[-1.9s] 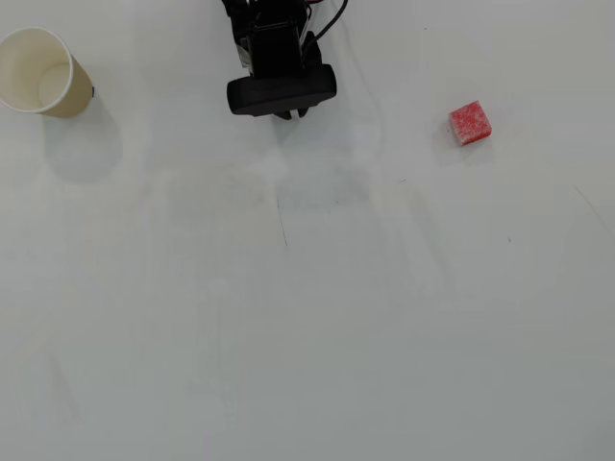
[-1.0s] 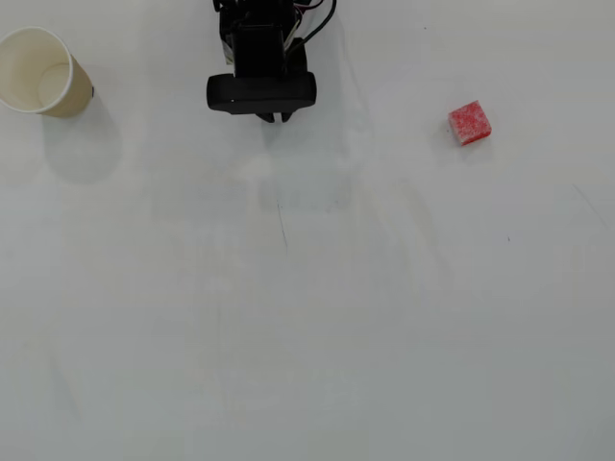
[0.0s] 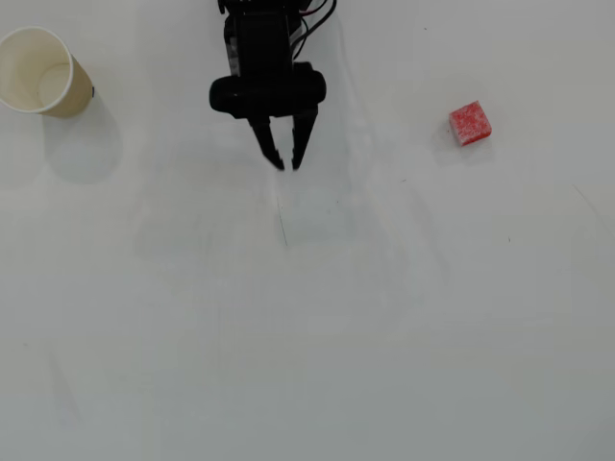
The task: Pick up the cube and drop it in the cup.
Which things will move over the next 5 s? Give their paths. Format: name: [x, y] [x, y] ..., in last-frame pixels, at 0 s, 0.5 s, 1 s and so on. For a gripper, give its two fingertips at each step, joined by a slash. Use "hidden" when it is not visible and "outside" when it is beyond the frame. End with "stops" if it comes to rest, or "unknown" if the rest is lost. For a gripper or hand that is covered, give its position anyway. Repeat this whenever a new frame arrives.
gripper: [292, 168]/[289, 168] [280, 202]/[276, 202] [340, 191]/[336, 192] [412, 149]/[409, 152] [454, 103]/[452, 106] [456, 85]/[454, 88] [441, 84]/[434, 97] [442, 83]/[409, 138] [448, 92]/[415, 146] [453, 98]/[421, 152] [484, 98]/[454, 155]

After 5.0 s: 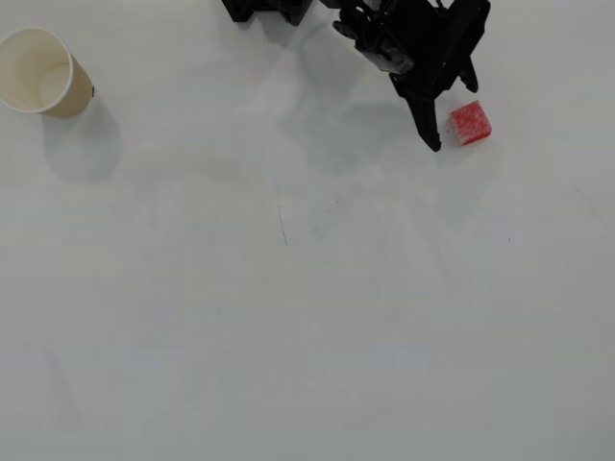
red cube: [470, 123] [470, 123] [470, 123] [469, 126] [467, 130] [464, 135] [455, 142] [449, 147] [448, 149] [443, 154] [436, 162]
gripper: [482, 97]/[453, 154] [484, 96]/[457, 153] [492, 98]/[466, 154] [499, 107]/[474, 162] [495, 130]/[467, 182] [488, 143]/[456, 193] [478, 146]/[443, 194] [468, 148]/[430, 194] [468, 148]/[429, 194] [458, 160]/[418, 199] [455, 166]/[417, 202]

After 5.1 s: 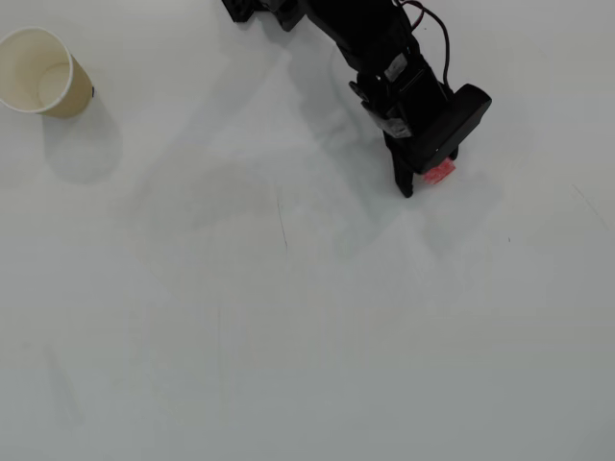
red cube: [434, 163] [431, 166] [427, 168] [423, 171] [419, 176] [420, 177] [426, 175] [409, 183] [392, 191] [375, 200] [279, 194]
gripper: [458, 165]/[421, 201] [457, 169]/[424, 199] [446, 173]/[412, 202] [440, 166]/[405, 195] [435, 170]/[400, 198] [443, 178]/[404, 208] [447, 178]/[413, 206] [449, 180]/[429, 196] [449, 182]/[429, 198] [403, 215]/[377, 227] [307, 229]/[280, 231]

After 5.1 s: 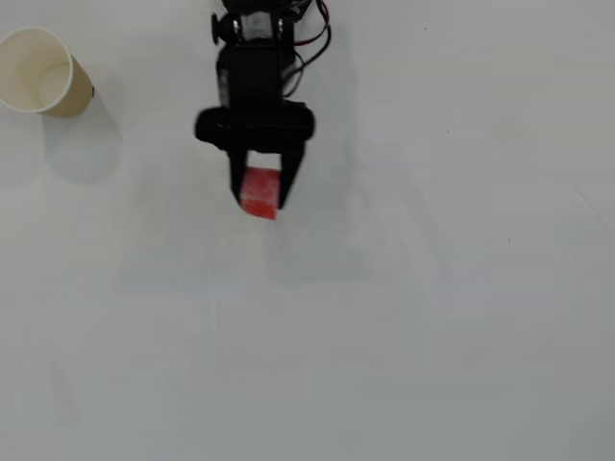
red cube: [259, 193] [174, 168] [97, 109] [21, 50] [2, 32] [14, 48] [26, 55] [22, 58] [34, 65] [50, 75] [50, 75]
gripper: [284, 222]/[257, 221] [185, 201]/[160, 191] [73, 148]/[53, 127] outside outside [6, 82]/outside [23, 83]/[13, 59] [14, 84]/[4, 60] [14, 87]/outside [3, 90]/outside outside

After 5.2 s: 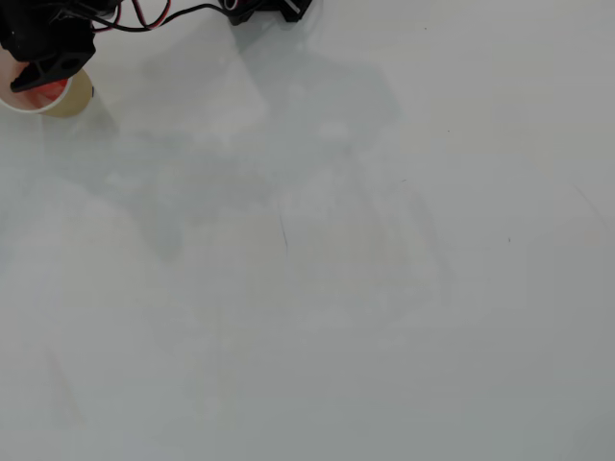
gripper: outside [12, 132]/[2, 118] [74, 171]/[69, 166] [147, 187]/[142, 184] [204, 190]/[198, 188] [237, 179]/[232, 178] [263, 162]/[259, 162] [271, 126]/[267, 126] [274, 122]/[269, 122] [283, 121]/[279, 121] [285, 121]/[281, 121]

